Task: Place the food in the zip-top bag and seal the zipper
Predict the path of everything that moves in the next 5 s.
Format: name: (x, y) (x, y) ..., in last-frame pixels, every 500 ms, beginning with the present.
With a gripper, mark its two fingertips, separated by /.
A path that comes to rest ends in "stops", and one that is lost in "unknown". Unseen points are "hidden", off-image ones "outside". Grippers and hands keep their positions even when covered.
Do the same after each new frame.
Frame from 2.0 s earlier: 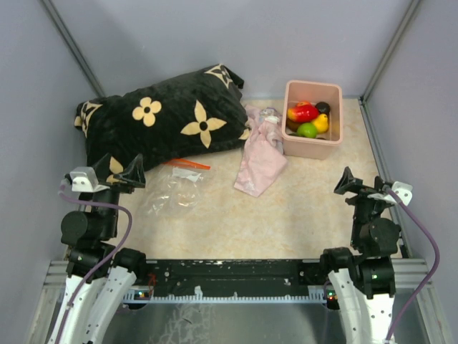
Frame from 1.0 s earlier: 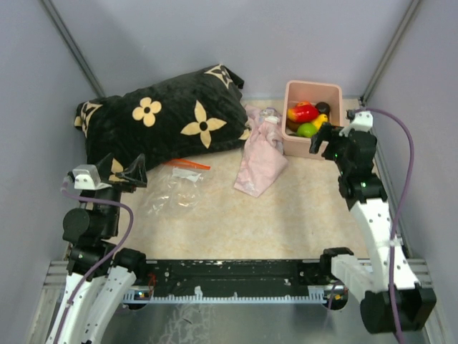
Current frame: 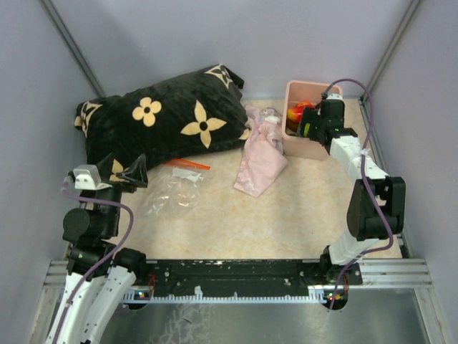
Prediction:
clear zip-top bag with orange zipper: (175, 189) (175, 189) (175, 189) (175, 189) (175, 189) (175, 189) (175, 189) (166, 189) (167, 193) (181, 192) (195, 190)
pink plastic bin: (312, 119) (318, 132) (323, 148) (329, 161) stops
red and yellow mango: (303, 114) (310, 124) (315, 140) (318, 154) stops
green apple: (307, 131) (311, 144) (315, 160) (321, 174) stops
round red-orange fruit: (304, 109) (315, 119) (320, 135) (323, 147) stops
brown kiwi: (294, 123) (300, 133) (305, 149) (310, 163) (311, 166) (311, 166) (311, 166) (311, 166) (311, 166) hidden (311, 166)
robot's left gripper: (116, 153)/(143, 154) (118, 153)/(145, 154) (139, 150)/(163, 152) (152, 158)/(175, 158) (167, 166)/(188, 166) (173, 167)/(194, 158) (176, 164)/(196, 156) (177, 169)/(189, 166) (180, 171)/(180, 171) (193, 175)/(193, 175) (209, 181)/(209, 181)
robot's right gripper: (301, 131)/(322, 135) (308, 147)/(331, 153) (313, 164)/(338, 171) (325, 176)/(350, 188) (321, 170)/(346, 180) (302, 174)/(328, 178) (301, 174)/(326, 177) (300, 173)/(324, 175) (296, 176)/(320, 177) (275, 179)/(297, 176) (241, 179)/(263, 174)

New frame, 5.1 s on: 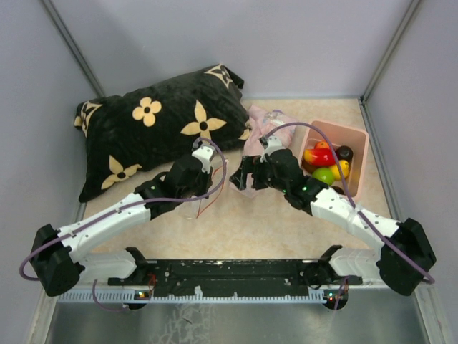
clear zip-top bag with orange zipper: (198, 189) (207, 188) (217, 183) (232, 174) (240, 179) (240, 179) (235, 178) (231, 176) (229, 170) (226, 168) (219, 172)
robot's left gripper: (212, 182)/(212, 182) (220, 178)/(220, 178) (215, 170)/(215, 170) (210, 167)/(222, 172) (221, 171)/(240, 177) (232, 184)/(253, 190) (213, 173)/(228, 176) (221, 172)/(223, 172) (207, 158)/(207, 158) (204, 160)/(204, 160) (207, 165)/(207, 165)
robot's right gripper: (231, 177)/(251, 174) (225, 181)/(240, 181) (245, 178)/(245, 178) (247, 165)/(247, 165) (248, 163)/(248, 163) (247, 164)/(248, 164) (248, 164)/(248, 164) (247, 166)/(247, 166) (249, 167)/(249, 167) (245, 172)/(246, 172) (233, 166)/(239, 165)

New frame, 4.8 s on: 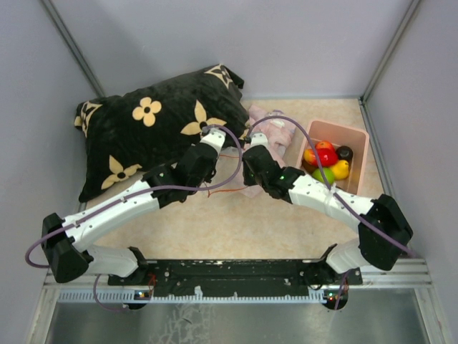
clear zip-top bag with orange zipper: (223, 171) (215, 173) (218, 170) (211, 169) (206, 167) (205, 165) (203, 163) stops
robot's left gripper: (206, 162)/(206, 162) (207, 166)/(207, 166) (199, 163)/(199, 163) (193, 159)/(193, 159) stops
robot's right gripper: (244, 173)/(245, 172) (233, 167)/(239, 166) (242, 168)/(249, 167) (239, 166)/(247, 164) (224, 163)/(239, 158) (253, 152)/(271, 148) (316, 146)/(338, 149) (334, 158)/(353, 163) (336, 166)/(354, 170) (336, 159)/(355, 163) (339, 160)/(347, 162)

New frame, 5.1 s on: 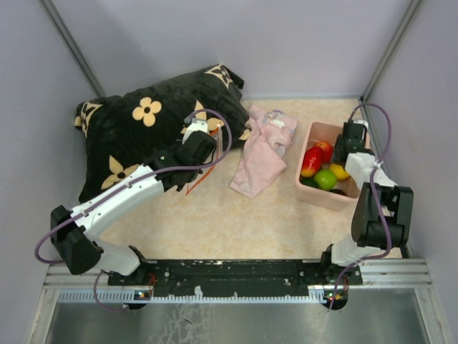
clear zip-top bag with orange zipper: (202, 161) (195, 155) (213, 162) (226, 165) (234, 166) (237, 164) (238, 164) (236, 166) (237, 168) (236, 169) (228, 164)
yellow pear: (339, 171) (338, 163) (331, 157) (316, 152) (281, 146) (252, 155) (243, 165) (240, 170) (239, 175) (238, 178) (230, 170)
robot's left gripper: (189, 160)/(189, 160) (182, 153)/(182, 153) (196, 160)/(196, 160) (216, 164)/(216, 164) (229, 165)/(229, 165) (233, 163)/(233, 163) (230, 158)/(230, 158) (230, 164)/(230, 164) (227, 169)/(227, 169) (228, 168)/(228, 168) (214, 164)/(214, 164)
robot's right gripper: (339, 160)/(349, 162) (339, 151)/(349, 154) (334, 147)/(344, 150) (322, 142)/(331, 146) (288, 135)/(295, 136) (252, 141)/(258, 142) (248, 152)/(255, 152) (237, 156)/(249, 155) (243, 151)/(258, 149) (255, 170)/(261, 170) (254, 143)/(254, 143)

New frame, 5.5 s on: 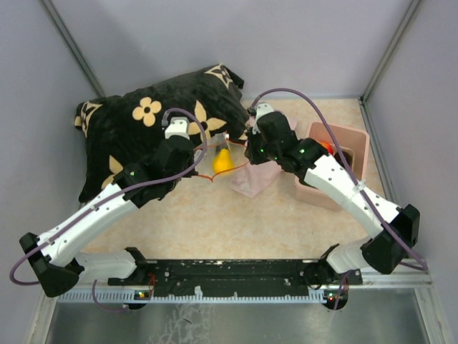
clear zip-top bag with orange zipper: (220, 158) (214, 165) (215, 169) (217, 168) (218, 166) (210, 163) (209, 163) (209, 163) (213, 165) (215, 166) (218, 164)
yellow pear: (223, 162) (211, 168) (215, 173) (214, 174) (216, 172) (211, 170) (210, 170) (211, 170) (212, 171) stops
red and yellow mango: hidden hidden hidden (311, 163) (311, 163) (311, 164) (312, 167) (315, 163) (301, 156) (267, 155) (240, 155)
robot's left gripper: (192, 159)/(192, 159) (195, 160)/(195, 160) (199, 159)/(199, 159) (204, 159)/(204, 159) (202, 155)/(202, 155) (193, 152)/(193, 152) (193, 152)/(193, 152) (194, 153)/(194, 153) (199, 155)/(199, 155) (202, 158)/(202, 158) (206, 157)/(206, 157)
robot's right gripper: (246, 153)/(247, 153) (239, 160)/(245, 158) (247, 152)/(260, 149) (297, 147)/(315, 149) (314, 151)/(332, 158) (307, 153)/(322, 161) (306, 157)/(319, 163) (315, 147)/(329, 153) (305, 135)/(321, 138) (261, 138)/(277, 138) (231, 141)/(246, 139)

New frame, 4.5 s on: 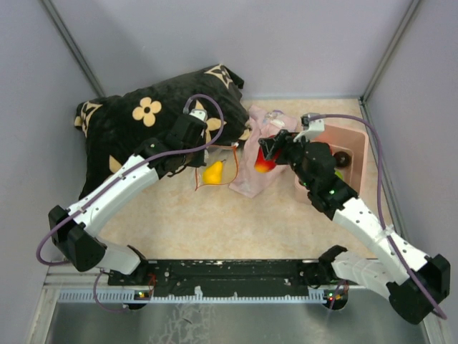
clear zip-top bag with orange zipper: (215, 166) (218, 164) (222, 165) (222, 169) (221, 172) (223, 171) (224, 170) (228, 165) (225, 165) (215, 168) (213, 169)
yellow pear: (213, 173) (215, 171) (218, 173) (217, 176) (217, 177) (218, 176) (222, 172) (235, 159) (232, 159) (215, 169) (213, 171)
red and yellow mango: (268, 155) (240, 155) (227, 161) (225, 169) (224, 173) (225, 171) (228, 169) (235, 168) (232, 170) (222, 174) (218, 176)
robot's left gripper: (202, 158)/(202, 158) (206, 157)/(206, 157) (212, 159)/(212, 159) (214, 162)/(214, 162) (214, 163)/(214, 163) (214, 163)/(214, 163) (209, 161)/(209, 161) (205, 164)/(205, 164) (197, 158)/(197, 158) (195, 164)/(195, 164) (195, 163)/(195, 163)
robot's right gripper: (262, 138)/(277, 138) (231, 141)/(246, 139) (219, 148)/(234, 146) (216, 156)/(234, 153) (228, 150)/(246, 147) (238, 170)/(249, 167) (241, 152)/(241, 152) (239, 148)/(239, 148) (231, 159)/(231, 159) (232, 158)/(232, 158) (232, 156)/(234, 155)

